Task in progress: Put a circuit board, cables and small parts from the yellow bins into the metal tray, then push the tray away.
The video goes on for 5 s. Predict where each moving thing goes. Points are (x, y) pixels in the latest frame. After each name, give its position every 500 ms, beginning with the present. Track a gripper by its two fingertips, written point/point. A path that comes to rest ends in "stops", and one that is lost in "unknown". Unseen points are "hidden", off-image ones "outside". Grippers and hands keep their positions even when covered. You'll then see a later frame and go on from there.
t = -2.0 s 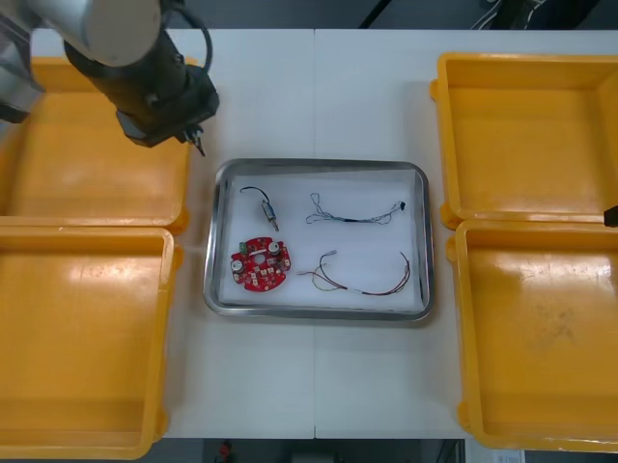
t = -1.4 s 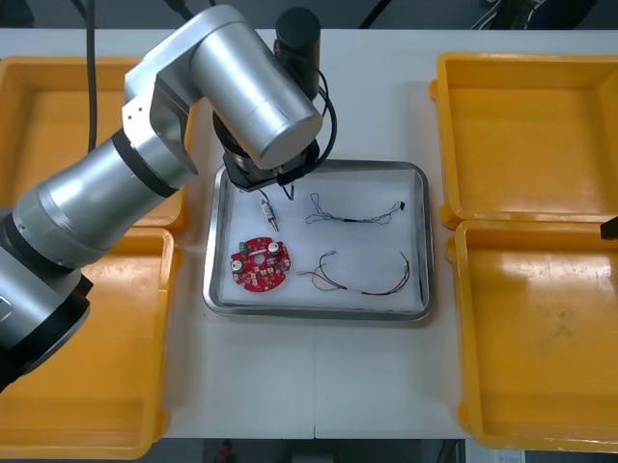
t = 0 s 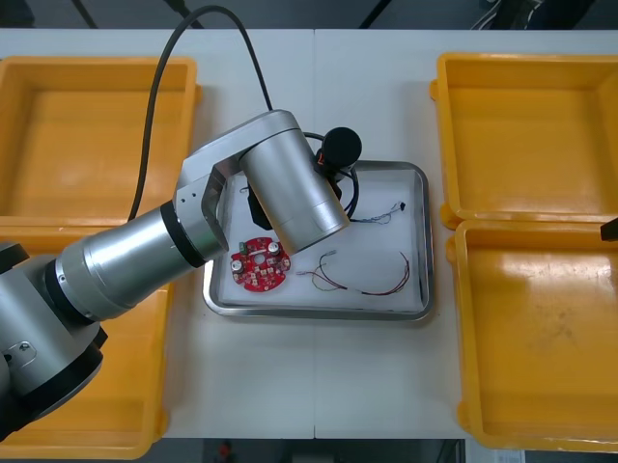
small metal solenoid with black lead: (297, 207) (297, 207) (297, 207) (297, 207) (297, 207) (297, 207) (297, 207) (297, 207) (301, 208) (316, 205) (313, 188)
metal tray: (319, 239) (319, 239) (319, 239) (319, 239) (319, 239) (319, 239) (319, 239) (319, 239) (320, 239) (326, 232) (323, 211)
small metal solenoid with black lead: (267, 207) (267, 207) (267, 207) (267, 207) (267, 207) (267, 207) (267, 207) (267, 207) (270, 205) (284, 195) (282, 179)
round red circuit board: (261, 264) (261, 264) (261, 264) (261, 264) (261, 264) (261, 264) (261, 264) (261, 264) (262, 262) (266, 251) (264, 235)
thin blue and black cable: (353, 214) (353, 214) (353, 214) (353, 214) (353, 214) (353, 214) (353, 214) (353, 214) (356, 215) (364, 212) (359, 190)
red, black and yellow cable: (353, 277) (353, 277) (353, 277) (353, 277) (353, 277) (353, 277) (353, 277) (353, 277) (354, 277) (357, 273) (356, 248)
robot's left gripper: (308, 204)/(287, 209) (286, 187)/(255, 197) (199, 135)/(164, 151) (99, 121)/(58, 126) (39, 164)/outside outside (10, 249)/outside (9, 261)/outside stops
robot's right gripper: (601, 236)/outside (601, 236)/outside (599, 239)/outside (534, 250)/(567, 246) (468, 254)/(496, 240) (409, 278)/(430, 254) (337, 303)/(352, 272) (325, 333)/(332, 301) (321, 332)/(327, 301) (321, 312)/(322, 301) (326, 286)/(326, 277)

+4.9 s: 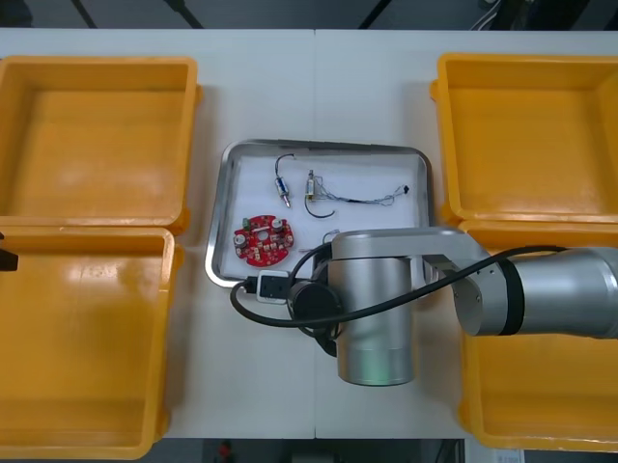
small metal solenoid with black lead: (313, 193) (312, 167) (324, 130) (327, 104) (310, 81) (310, 73) (309, 65) stops
metal tray: (323, 216) (324, 189) (334, 150) (336, 123) (319, 98) (318, 90) (316, 81) (316, 76) stops
small metal solenoid with black lead: (282, 183) (281, 160) (295, 123) (298, 97) (281, 74) (281, 66) (281, 57) (281, 52) stops
round red circuit board: (264, 240) (267, 215) (280, 175) (284, 148) (267, 123) (267, 113) (266, 103) (266, 97) stops
thin blue and black cable: (359, 196) (358, 169) (368, 132) (370, 107) (351, 83) (351, 75) (351, 67) stops
red, black and yellow cable: (355, 255) (357, 224) (367, 183) (368, 156) (351, 129) (349, 121) (348, 114) stops
robot's right gripper: (324, 294)/(325, 285) (332, 260)/(332, 251) (342, 217)/(343, 209) (343, 188)/(343, 181) (324, 160)/(324, 153) (322, 139)/(322, 132) (316, 133)/(317, 123) (326, 147)/(330, 118) (327, 148)/(335, 116) (368, 156)/(393, 130) (463, 182)/(499, 169)

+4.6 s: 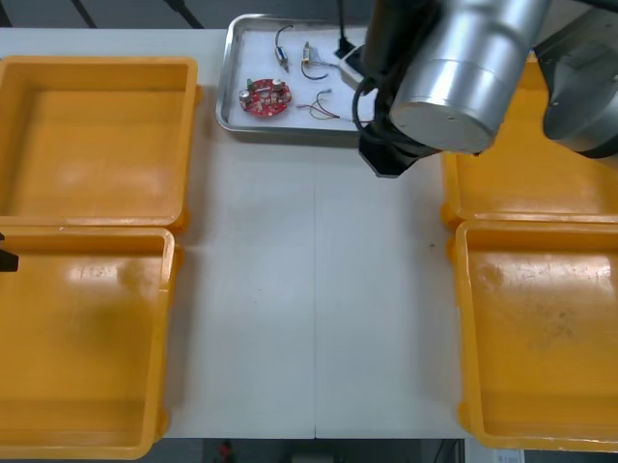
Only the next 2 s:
robot's right gripper: (383, 159)/(412, 136) (481, 189)/(518, 178) (561, 205)/(602, 207) (606, 218)/outside (591, 228)/outside

